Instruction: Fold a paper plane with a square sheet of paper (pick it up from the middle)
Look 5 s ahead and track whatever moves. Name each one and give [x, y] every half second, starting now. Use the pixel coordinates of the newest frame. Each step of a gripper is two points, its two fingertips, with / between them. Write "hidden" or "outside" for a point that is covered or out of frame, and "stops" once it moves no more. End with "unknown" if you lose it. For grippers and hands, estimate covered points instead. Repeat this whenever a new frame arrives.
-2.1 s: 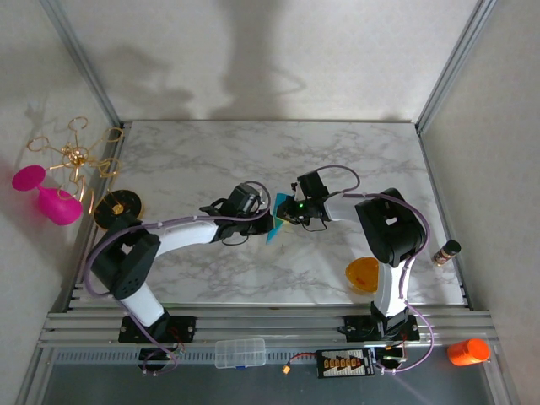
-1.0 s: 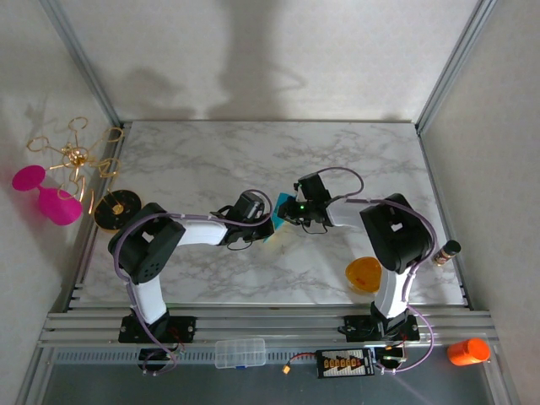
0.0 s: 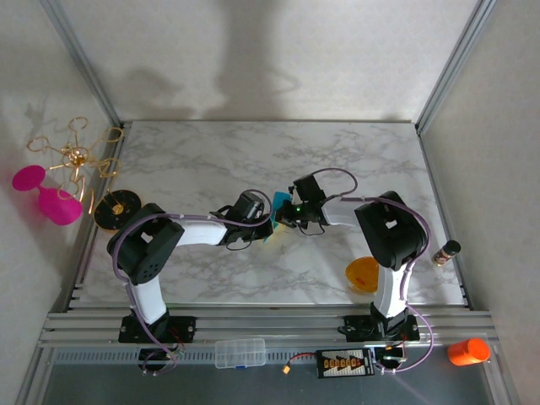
robot's left gripper: [269, 229]/[270, 229] [270, 229]/[270, 229] [270, 228]/[270, 228] [272, 223]/[272, 223] [274, 229]/[274, 229] [273, 229]/[273, 229] [273, 229]/[273, 229] [273, 228]/[274, 228] [279, 226]/[279, 226] [269, 237]/[269, 237] [261, 247]/[262, 247]
robot's right gripper: [277, 220]/[277, 220] [280, 212]/[280, 212] [283, 206]/[283, 206] [280, 216]/[281, 216] [281, 215]/[281, 216] [299, 199]/[299, 199] [280, 205]/[281, 205] [278, 213]/[279, 213] stops

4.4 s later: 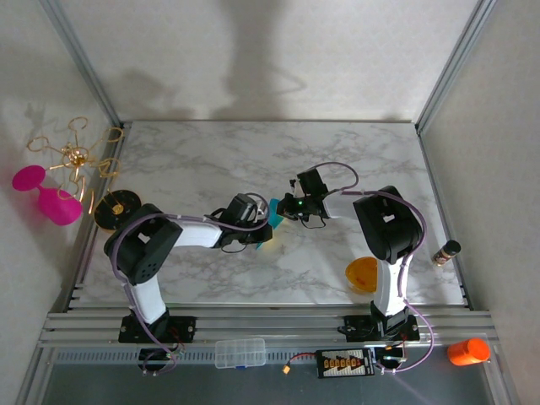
blue folded paper plane: [274, 217] [274, 217] [274, 217] [276, 216] [277, 216] [277, 216] [277, 216] [276, 212] [259, 206] [250, 209] [254, 213]
robot's left gripper: [271, 235]/[271, 235] [262, 246]/[262, 246] [253, 253]/[253, 253] [220, 202]/[237, 197] [186, 193]/[213, 182] [185, 194]/[212, 183] [186, 195]/[212, 183] [183, 195]/[209, 183] [180, 207]/[199, 189] [200, 217]/[214, 201] [227, 227]/[239, 216]
robot's right gripper: [278, 213]/[279, 213] [278, 213]/[279, 213] [278, 212]/[279, 212] [279, 192]/[289, 195] [268, 202]/[282, 205] [272, 209]/[283, 211] [276, 212]/[284, 214] [283, 209]/[284, 209] [260, 192]/[260, 192] [257, 205]/[258, 205] [263, 207]/[263, 207]

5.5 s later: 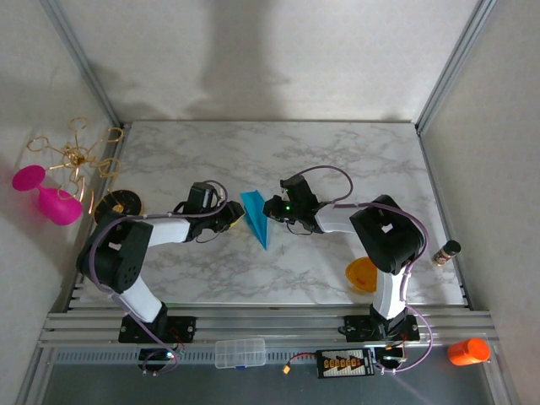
robot's left gripper: [239, 217]/[244, 213] [244, 217]/[247, 214] [247, 212]/[247, 212] [240, 207]/[240, 207] [236, 217]/[236, 217] [237, 218]/[237, 218] [231, 216]/[236, 212] [246, 221]/[251, 217] [251, 227]/[254, 225] stops

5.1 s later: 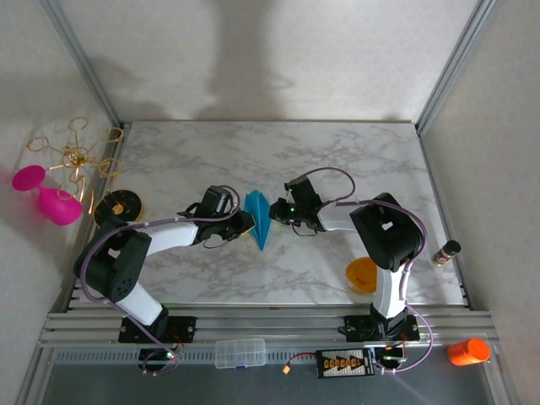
blue folded paper plane: [257, 217] [258, 217] [260, 217] [260, 217] [260, 217] [260, 217] [260, 218] [259, 216] [256, 203] stops
robot's left gripper: [250, 227]/[254, 224] [251, 228]/[254, 226] [254, 227]/[257, 225] [256, 227]/[262, 224] [257, 229]/[267, 225] [258, 230]/[266, 227] [258, 227]/[261, 226] [260, 224]/[261, 224] [255, 205]/[256, 205] [250, 206]/[253, 206] [250, 207]/[254, 207]
robot's right gripper: [270, 214]/[271, 214] [270, 214]/[271, 214] [270, 215]/[271, 215] [270, 215]/[271, 215] [267, 213]/[268, 213] [265, 210]/[266, 211] [266, 211]/[267, 212] [265, 210]/[269, 212] [289, 187]/[308, 195] [302, 190]/[326, 201] [299, 192]/[322, 203]

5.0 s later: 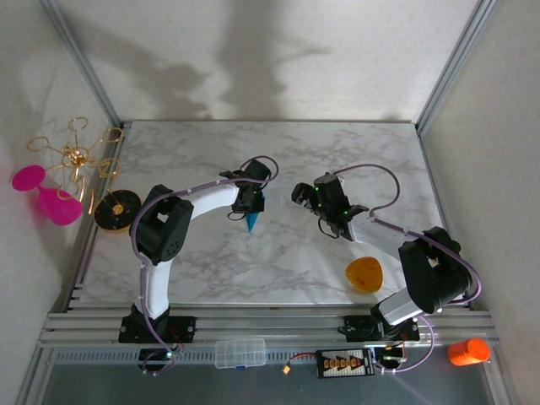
blue folded paper plane: [254, 201] [252, 201] [252, 199] [251, 197] [248, 193] [249, 193] [253, 187] [259, 178] [263, 172] [264, 169] [265, 167]
robot's left gripper: [250, 207]/[254, 207] [249, 206]/[255, 206] [250, 206]/[254, 206] [250, 202]/[250, 202] [244, 198]/[247, 198] [245, 200]/[248, 200] [252, 185]/[254, 185] [257, 179]/[260, 178] [255, 178]/[262, 177] [255, 174]/[263, 174] [256, 172]/[264, 172]
robot's right gripper: [299, 192]/[322, 203] [297, 194]/[319, 205] [296, 196]/[317, 207] [293, 197]/[314, 208] [292, 199]/[312, 209] [291, 197]/[312, 208] [293, 192]/[316, 203] [300, 188]/[323, 199] stops

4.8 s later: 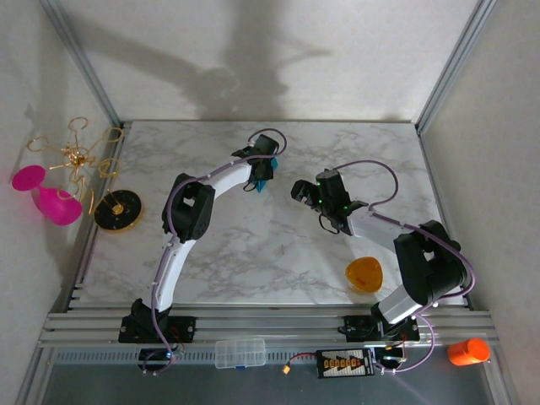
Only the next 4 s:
robot's left gripper: [256, 173]/[264, 173] [255, 173]/[264, 173] [255, 174]/[264, 173] [254, 164]/[264, 163] [237, 150]/[252, 147] [148, 186]/[179, 171] [124, 221]/[151, 202] [148, 201]/[177, 194] [153, 193]/[182, 187]
robot's right gripper: [298, 189]/[322, 200] [298, 189]/[322, 200] [298, 189]/[321, 200] [298, 189]/[321, 200] [307, 179]/[332, 189] [357, 165]/[387, 179] [377, 195]/[405, 209] [364, 189]/[394, 193] [363, 187]/[393, 190]

